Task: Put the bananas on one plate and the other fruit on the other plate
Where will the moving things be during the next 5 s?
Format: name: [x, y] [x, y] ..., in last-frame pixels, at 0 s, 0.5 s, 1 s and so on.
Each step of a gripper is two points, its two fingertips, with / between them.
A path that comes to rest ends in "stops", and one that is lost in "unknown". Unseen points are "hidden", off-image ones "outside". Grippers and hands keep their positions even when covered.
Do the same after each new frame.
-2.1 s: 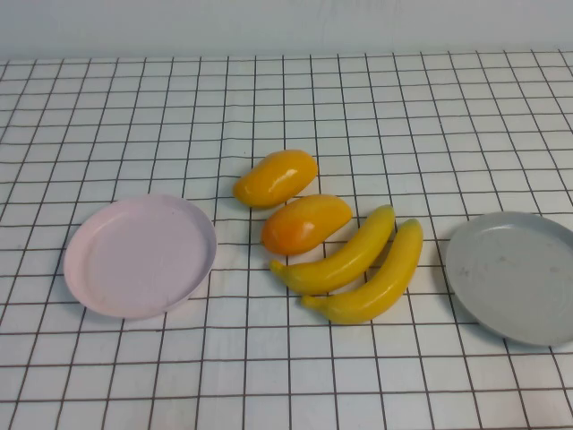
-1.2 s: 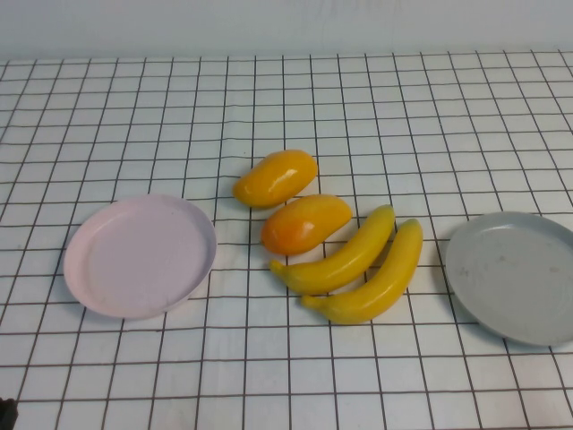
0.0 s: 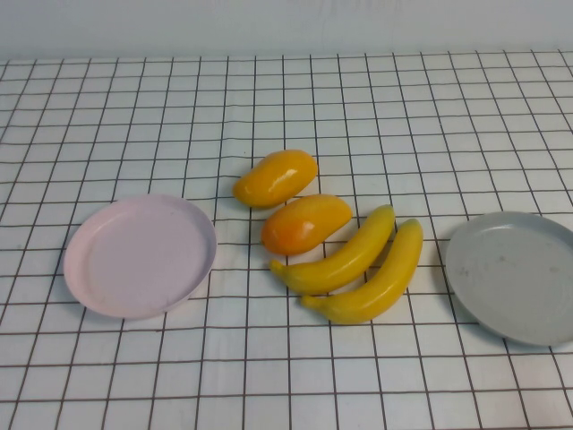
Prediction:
orange-red mango: [306, 224] [306, 224] [306, 224] [304, 222] [291, 212] [277, 202] [209, 210] [127, 222] [92, 233] [90, 245] [87, 256]
yellow-orange mango: [276, 178] [276, 178] [276, 178] [276, 178] [275, 177] [275, 176] [275, 176] [275, 177] [278, 178] [283, 179] [287, 180]
robot's left gripper: outside outside [144, 208]/[147, 210] [281, 185]/[319, 221] [294, 200]/[326, 235] [270, 199]/[296, 224] [145, 171]/[184, 194] [77, 224]/[120, 237] [79, 239]/[133, 255] [209, 108]/[247, 149] [264, 172]/[294, 205]

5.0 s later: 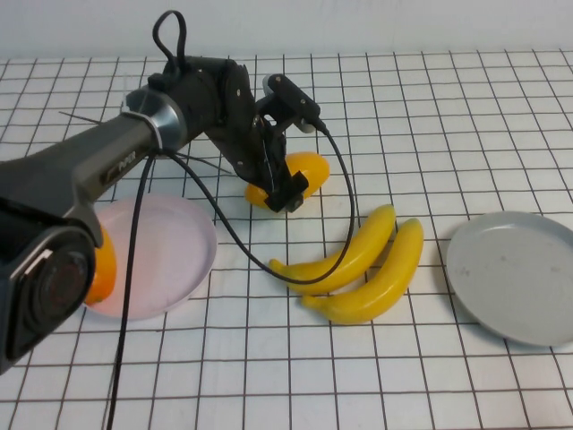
yellow-orange mango: [287, 180] [261, 164] [235, 148] [168, 233] [160, 268] stops
robot's left gripper: [264, 172]/[294, 205] [273, 181]/[298, 204] [211, 157]/[245, 178] [138, 253]/[180, 267] [132, 238]/[184, 255] [128, 241]/[137, 245] [38, 310]/[38, 310] outside outside stops

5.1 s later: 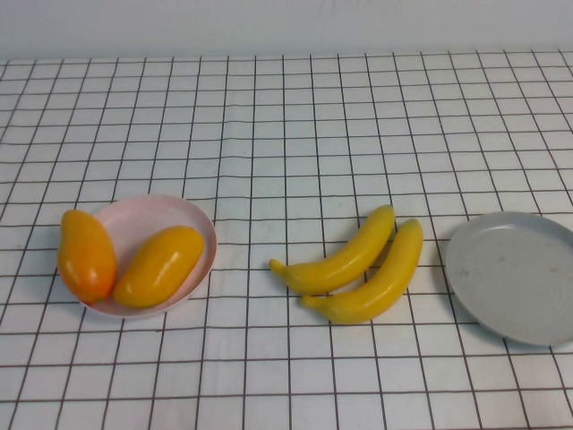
yellow banana: [376, 285] [376, 285] [376, 285] [376, 285] [376, 285] [377, 289] [379, 293] [395, 283] [478, 238] [571, 269] [568, 272]
yellow banana: [341, 260] [341, 260] [341, 260] [341, 260] [341, 260] [340, 260] [338, 260] [334, 259] [323, 254] stops
robot's right gripper: outside outside outside outside [504, 239]/[504, 239] [418, 236]/[443, 223] [387, 273]/[430, 266] [374, 272]/[402, 269] [487, 216]/[517, 204] outside [503, 221]/[538, 216]

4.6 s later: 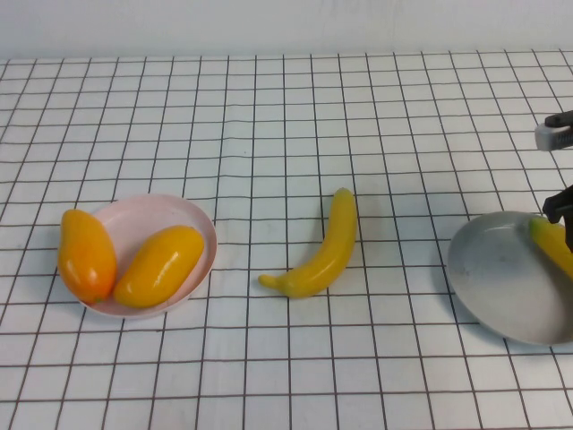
yellow banana: [323, 254] [323, 254] [323, 254] [330, 252] [389, 249] [510, 252] [532, 259] [530, 266] [527, 274] stops
robot's right gripper: outside [456, 219]/[490, 212] [326, 207]/[357, 207] [333, 223]/[357, 223] [350, 144]/[375, 137] [501, 199]/[530, 190] [495, 231]/[521, 219] [520, 163]/[529, 160] outside outside outside

